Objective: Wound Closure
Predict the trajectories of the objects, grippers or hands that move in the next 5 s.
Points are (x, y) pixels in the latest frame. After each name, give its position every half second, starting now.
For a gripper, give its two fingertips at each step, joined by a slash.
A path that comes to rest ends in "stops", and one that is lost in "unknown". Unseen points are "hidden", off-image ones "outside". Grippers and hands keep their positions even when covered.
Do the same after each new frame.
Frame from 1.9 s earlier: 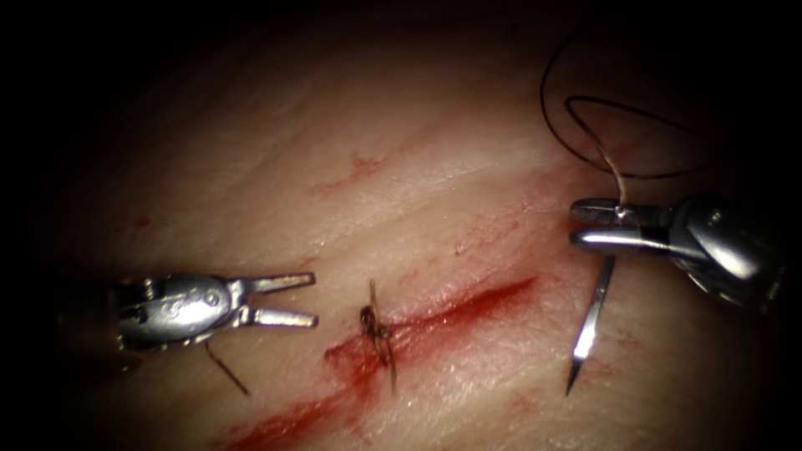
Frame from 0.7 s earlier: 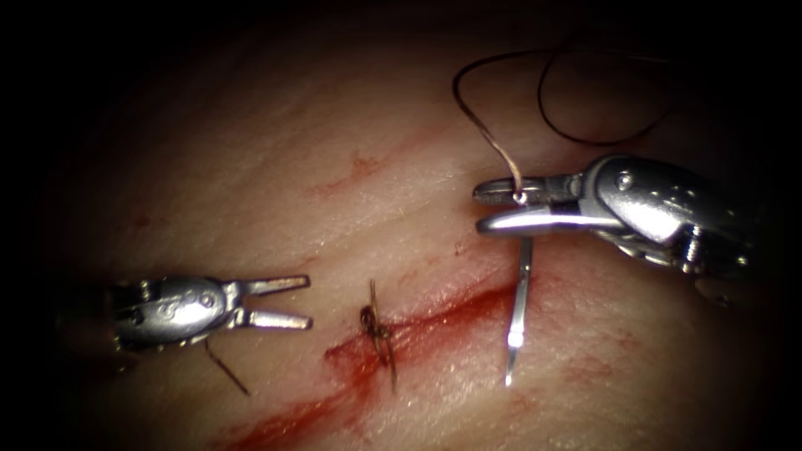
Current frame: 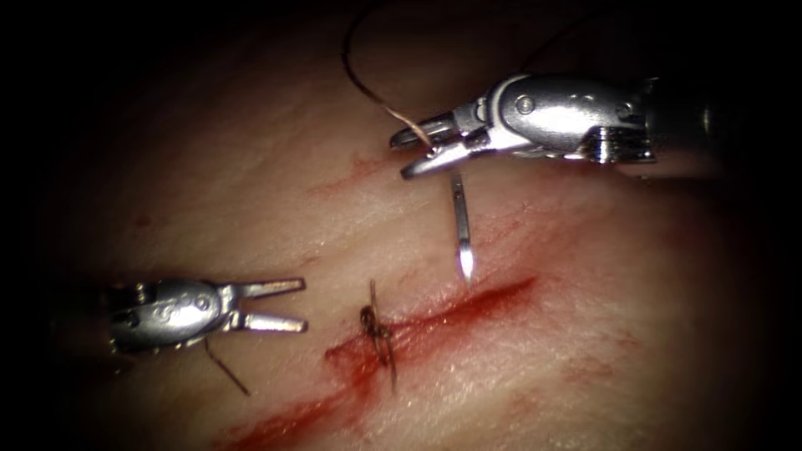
curved suture needle: (457, 210) (419, 238) (404, 254) (410, 266) (415, 268) (417, 264) (414, 266) (409, 267) (411, 292) (417, 326) (435, 331)
brown suture thread: (422, 44) (376, 88) (392, 100) (409, 109) (415, 110) (419, 109) (415, 110) (411, 110) (420, 120) (445, 140) (473, 152)
left gripper: (305, 284)/(307, 327) (306, 286)/(309, 327) (345, 315)/(347, 350) (428, 349)/(432, 372) (447, 347)/(452, 365) (450, 348)/(455, 365) (450, 350)/(455, 367) (449, 350)/(454, 367) (442, 350)/(449, 367) stops
right gripper: (390, 143)/(401, 174) (356, 219)/(372, 244) (350, 235)/(364, 257) (357, 249)/(370, 270) (364, 252)/(376, 272) (368, 247)/(380, 268) (363, 251)/(375, 271) (357, 251)/(368, 272) (363, 273)/(376, 293) (373, 308)/(383, 328) (394, 307)/(404, 332)

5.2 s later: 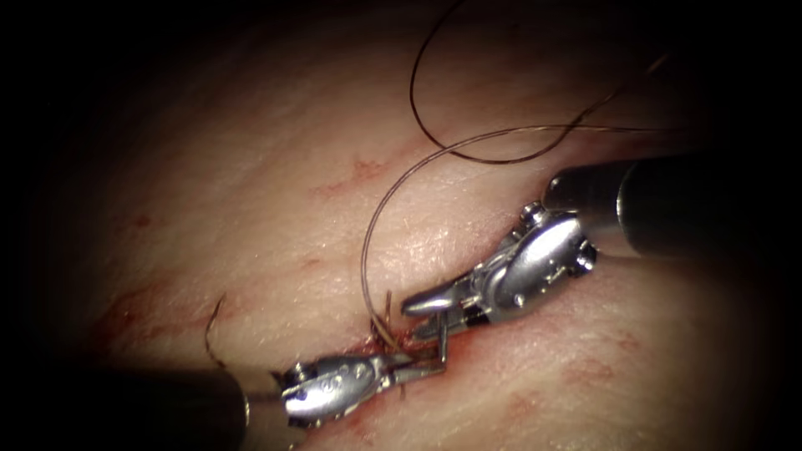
curved suture needle: (442, 333) (435, 342) (431, 317) (426, 263) (433, 251) (431, 236) (420, 227) (409, 218) (409, 216) (411, 224) (415, 231)
brown suture thread: (484, 157) (477, 160) (469, 143) (455, 107) (458, 101) (460, 88) (431, 79) (401, 70) (406, 69) (406, 71) (414, 73)
right gripper: (402, 307)/(412, 333) (397, 322)/(406, 347) (391, 299)/(401, 326) (381, 245)/(394, 275) (383, 223)/(395, 252) (384, 198)/(397, 226) (367, 189)/(383, 214) (351, 179)/(368, 203) (351, 174)/(365, 196) (351, 182)/(363, 203) (356, 187)/(366, 207)

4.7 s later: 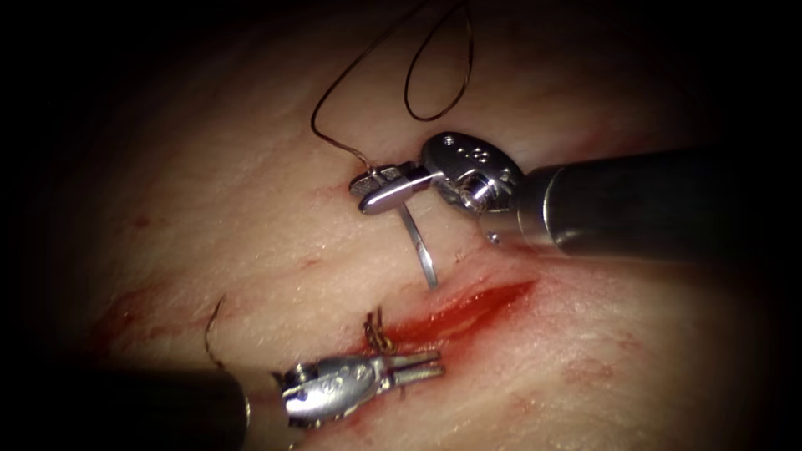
curved suture needle: (411, 231) (417, 231) (416, 225) (418, 239) (420, 264) (421, 290) (432, 316) (437, 320) (436, 313) stops
brown suture thread: (406, 73) (420, 74) (423, 75) (450, 89) (471, 105) (466, 118) (484, 133) (495, 137) (491, 132) stops
left gripper: (440, 355)/(444, 372) (440, 355)/(444, 372) (440, 355)/(444, 372) (440, 355)/(444, 372) (438, 354)/(443, 371) (437, 353)/(442, 371) (438, 355)/(442, 372) (436, 355)/(439, 371) (434, 354)/(437, 370) (425, 351)/(432, 376) (430, 344)/(443, 391)
right gripper: (351, 188)/(361, 209) (360, 187)/(370, 205) (359, 181)/(365, 198) (363, 198)/(369, 210) (370, 222)/(375, 232) (370, 253)/(374, 261) (387, 277)/(391, 286) (403, 256)/(417, 281) (423, 243)/(445, 278) (491, 222)/(511, 262) (527, 205)/(544, 249)

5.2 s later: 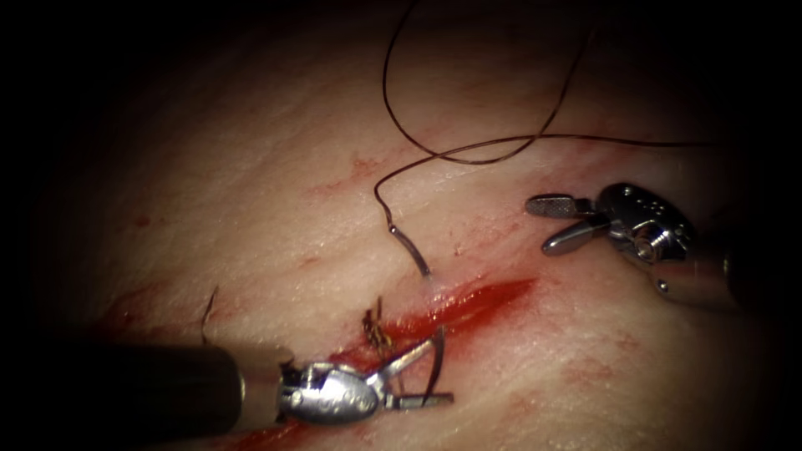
curved suture needle: (436, 309) (432, 304) (428, 297) (428, 294) (432, 308) (441, 337) (441, 370) (427, 357) (415, 281) (399, 241) (421, 260)
brown suture thread: (489, 127) (486, 123) (480, 116) (470, 108) (473, 116) (484, 130) (493, 144) (500, 154) (353, 98) (370, 120) (358, 138)
left gripper: (437, 341)/(452, 398) (445, 333)/(465, 397) (452, 331)/(467, 377) (453, 321)/(464, 352) (452, 330)/(462, 352) (460, 361)/(468, 384) (459, 386)/(465, 411) (437, 401)/(442, 432) (431, 335)/(441, 367) (419, 285)/(430, 317) (445, 307)/(455, 333)
right gripper: (525, 204)/(543, 249) (514, 213)/(529, 258) (505, 217)/(519, 263) (499, 222)/(514, 269) (497, 224)/(512, 272) (498, 225)/(513, 274) (505, 227)/(521, 277) (501, 274)/(518, 321) (503, 276)/(521, 316) (472, 214)/(490, 247) (456, 246)/(473, 278)

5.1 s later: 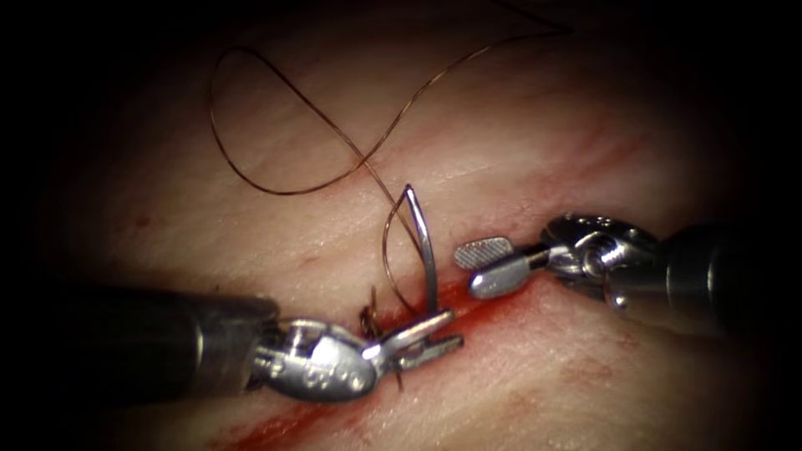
curved suture needle: (427, 267) (432, 272) (436, 277) (440, 281) (440, 279) (461, 265) (481, 251) (477, 258) (473, 265) (461, 253) (447, 239)
brown suture thread: (355, 142) (354, 142) (353, 142) (352, 142) (352, 142) (370, 135) (387, 129) (385, 130) (383, 130) (378, 128) (371, 127)
left gripper: (452, 314)/(462, 340) (459, 322)/(469, 348) (464, 328)/(474, 354) (469, 332)/(477, 357) (469, 336)/(476, 361) (470, 344)/(481, 396) (471, 352)/(485, 431) (464, 324)/(472, 371) (456, 296)/(460, 310) (451, 290)/(453, 298) (446, 288)/(447, 296)
right gripper: (454, 257)/(470, 289) (438, 249)/(450, 277) (423, 247)/(433, 270) (410, 253)/(419, 272) (405, 247)/(409, 257) (429, 221)/(432, 232) (454, 195)/(455, 208) (446, 191)/(448, 209) (439, 187)/(441, 209) (427, 171)/(430, 195) (416, 157)/(418, 183)

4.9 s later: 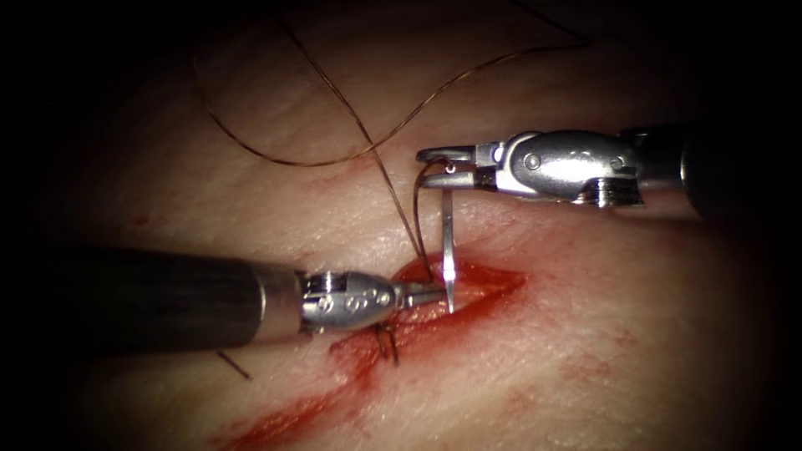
curved suture needle: (449, 239) (439, 250) (436, 271) (436, 277) (433, 273) (434, 258) (438, 260) (445, 264) stops
brown suture thread: (373, 127) (363, 130) (360, 134) (360, 135) (360, 134) (360, 132) (354, 138) (356, 144) (362, 142) (368, 140) (372, 138)
left gripper: (447, 289)/(449, 297) (443, 286)/(445, 294) (445, 287)/(447, 295) (446, 288)/(447, 296) (446, 288)/(447, 296) (443, 286)/(444, 295) (435, 275)/(436, 286) (424, 295)/(425, 309) (438, 357)/(439, 370) (442, 427)/(444, 441) (454, 420)/(455, 432)
right gripper: (417, 155)/(420, 182) (408, 179)/(410, 205) (403, 215)/(403, 241) (402, 225)/(403, 251) (395, 220)/(399, 247) (395, 198)/(399, 223) (399, 202)/(402, 222) (407, 208)/(410, 226) (409, 209)/(410, 225) stops

